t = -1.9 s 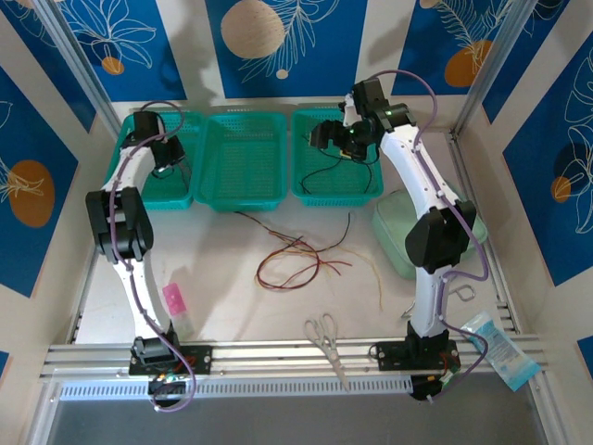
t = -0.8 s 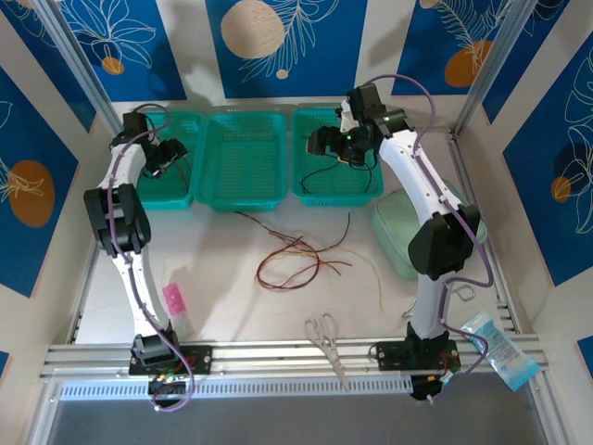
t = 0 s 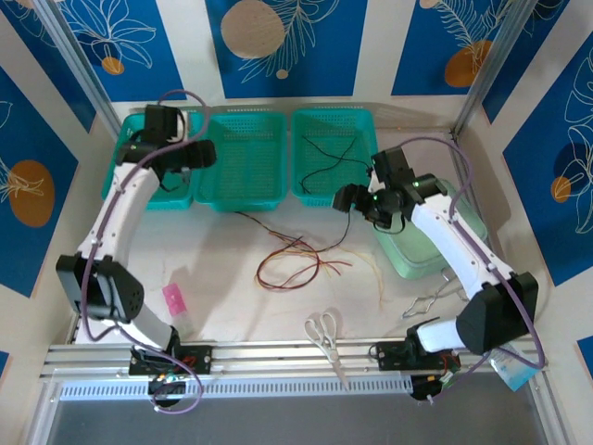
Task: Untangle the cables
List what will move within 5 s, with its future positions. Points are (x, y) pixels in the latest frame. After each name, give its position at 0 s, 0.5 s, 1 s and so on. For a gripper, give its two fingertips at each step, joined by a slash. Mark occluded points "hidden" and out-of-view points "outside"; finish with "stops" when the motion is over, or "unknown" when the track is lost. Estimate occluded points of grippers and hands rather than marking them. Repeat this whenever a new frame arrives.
yellow cable: (326, 254) (326, 254) (326, 254) (326, 254) (326, 254) (327, 253) (331, 243) (333, 216) (322, 206) (308, 201) (294, 197)
black cable: (298, 235) (298, 235) (298, 235) (298, 235) (298, 235) (301, 234) (310, 228) (326, 206) (321, 197) (310, 193) (299, 188)
robot's left gripper: (181, 159)/(208, 155) (239, 225)/(264, 231) (255, 226)/(278, 232) (259, 227)/(282, 231) (263, 224)/(286, 228) (263, 224)/(286, 229) (263, 222)/(285, 227) (262, 199)/(284, 198) (278, 166)/(293, 160) (289, 158)/(299, 150) (289, 154)/(297, 144)
robot's right gripper: (339, 207)/(366, 217) (346, 241)/(369, 254) (344, 236)/(357, 244) (340, 231)/(350, 237) (343, 233)/(349, 236) (348, 232)/(348, 232) (351, 218)/(351, 218) (357, 177)/(358, 177) (338, 154)/(338, 154) (313, 144)/(313, 144) (306, 148)/(306, 148)

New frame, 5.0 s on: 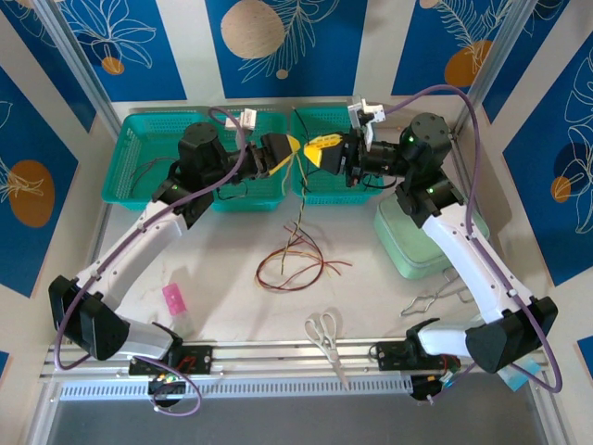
yellow cable: (294, 197) (290, 194) (286, 192) (283, 190) (269, 171) (258, 174) (248, 182) (237, 190) (167, 192) (221, 174) (221, 136)
black cable: (299, 188) (298, 187) (297, 185) (296, 184) (341, 149) (370, 145) (394, 149) (419, 153) (488, 145) (472, 150) (460, 147)
robot's left gripper: (289, 154)/(297, 145) (287, 161)/(295, 151) (288, 160)/(292, 152) (277, 151)/(277, 151) (254, 159)/(254, 159) (231, 166)/(231, 166) (205, 177)/(205, 177) (184, 183)/(184, 183) (178, 186)/(179, 186) (193, 137)/(193, 137) (202, 77)/(203, 77)
robot's right gripper: (306, 148)/(306, 148) (299, 147)/(299, 147) (291, 152)/(291, 152) (301, 147)/(301, 147) (370, 125)/(370, 125) (428, 121)/(428, 121) (470, 125)/(470, 125) (503, 131)/(503, 131) (510, 132)/(510, 132) (496, 132)/(496, 133) (486, 126)/(486, 126)

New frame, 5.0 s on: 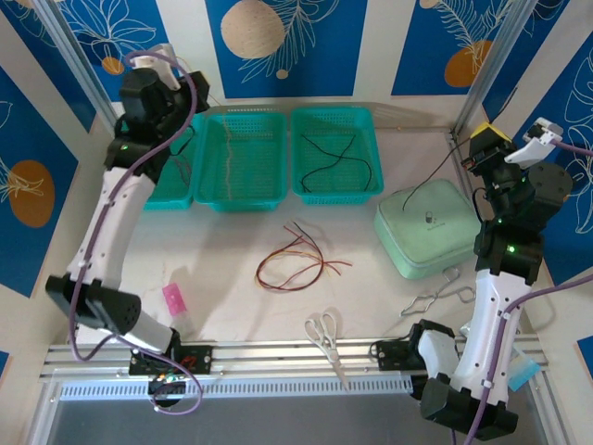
yellow cable: (221, 136) (243, 153) (252, 159) stops
black cable: (460, 147) (429, 148) (404, 140) (382, 127) (360, 114) (354, 128) (347, 142) (342, 154) (341, 157) stops
robot's left gripper: (201, 77)/(202, 76) (249, 137)/(250, 137) (257, 168)/(257, 168) (237, 161)/(258, 154) (224, 162)/(247, 155) (222, 175)/(245, 170) (211, 193)/(237, 189) (207, 209)/(232, 204) (209, 217)/(235, 213) (219, 224)/(245, 222) (240, 234)/(266, 237)
robot's right gripper: (486, 126)/(487, 126) (451, 114)/(451, 114) (428, 114)/(429, 114) (407, 102)/(407, 102) (384, 73)/(384, 73) (361, 59)/(361, 59) (343, 120)/(343, 120) (334, 149)/(334, 149) (326, 152)/(346, 148) (351, 130)/(378, 126) (360, 233)/(381, 234)

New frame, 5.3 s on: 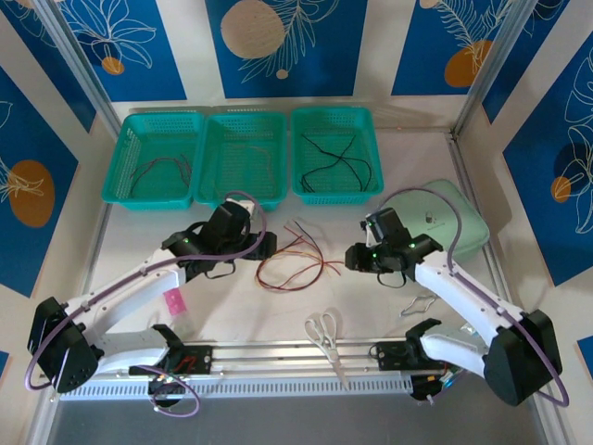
black cable: (290, 259) (290, 259) (290, 259) (290, 259) (291, 257) (295, 247) (306, 227) (310, 214) (312, 209) (313, 208) (325, 200)
red cable: (289, 259) (289, 259) (289, 259) (289, 259) (289, 258) (293, 253) (303, 238) (307, 229) (314, 222) (318, 215) (302, 205)
robot's left gripper: (247, 239)/(272, 241) (247, 244)/(270, 245) (244, 243)/(267, 244) (243, 244)/(267, 244) (243, 243)/(266, 243) (253, 229)/(276, 229) (280, 226)/(301, 224) (297, 219)/(314, 212) (310, 211)/(323, 201) (314, 202)/(321, 196) (312, 194)/(313, 194)
robot's right gripper: (350, 260)/(362, 261) (324, 252)/(330, 251) (311, 239)/(317, 237) (312, 240)/(316, 239) (313, 238)/(313, 238) (320, 220)/(320, 220) (332, 196)/(332, 196) (323, 187)/(323, 187) (313, 187)/(313, 187) (312, 185)/(312, 185) (334, 178)/(334, 177)

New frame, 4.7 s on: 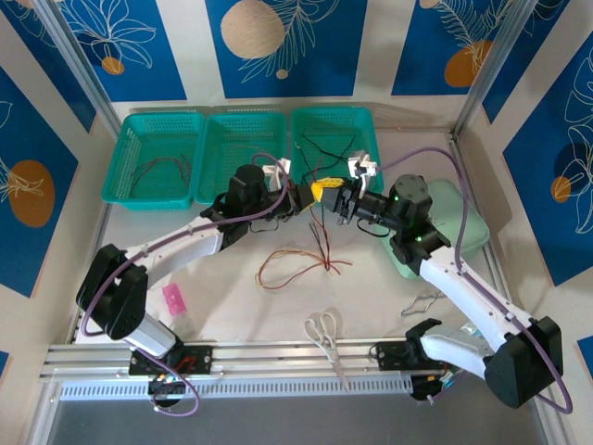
black cable: (314, 208) (332, 194) (351, 181) (369, 168) (418, 181) (471, 183) (401, 139) (359, 105) (356, 67) (345, 130) (339, 157)
red cable: (319, 212) (292, 200) (264, 187) (237, 174) (215, 192) (165, 202) (186, 210) (194, 215) (197, 217) stops
robot's left gripper: (318, 196)/(318, 196) (306, 179)/(307, 179) (263, 160)/(263, 160) (204, 159)/(205, 159) (163, 170)/(164, 170) (151, 172)/(152, 172) (170, 180)/(171, 180) (177, 187)/(178, 186) (183, 190)/(183, 190) (185, 189)/(186, 189) (188, 189)/(188, 189)
robot's right gripper: (315, 184)/(315, 184) (357, 169)/(357, 169) (395, 161)/(396, 161) (433, 150)/(433, 150) (491, 158)/(492, 158) (493, 157)/(493, 157) (434, 75)/(434, 76) (385, 16)/(385, 16) outside (353, 109)/(354, 109) (343, 154)/(343, 154)

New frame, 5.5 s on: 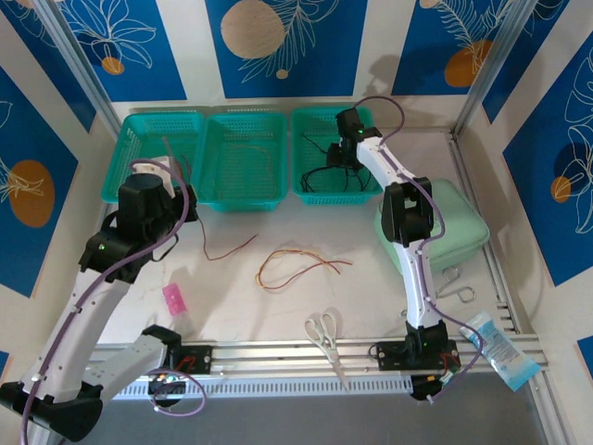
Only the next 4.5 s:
red cable: (201, 218) (197, 190) (183, 133) (168, 102) (167, 110) (169, 140) (168, 160) (165, 166) (162, 171) (162, 171)
robot's left gripper: (188, 189)/(188, 189) (182, 166)/(183, 166) (171, 94)/(172, 94) (163, 51)/(164, 51) (155, 66)/(155, 66) (163, 124)/(163, 124) (163, 163)/(164, 163) (157, 171)/(178, 158) (164, 142)/(192, 132) (231, 209)/(258, 212)
robot's right gripper: (334, 163)/(348, 164) (335, 123)/(363, 127) (342, 120)/(371, 126) (340, 116)/(368, 121) (335, 120)/(362, 124) (333, 115)/(360, 119) (330, 124)/(357, 128) (334, 127)/(362, 131) (344, 187)/(372, 195) (338, 250)/(359, 259)

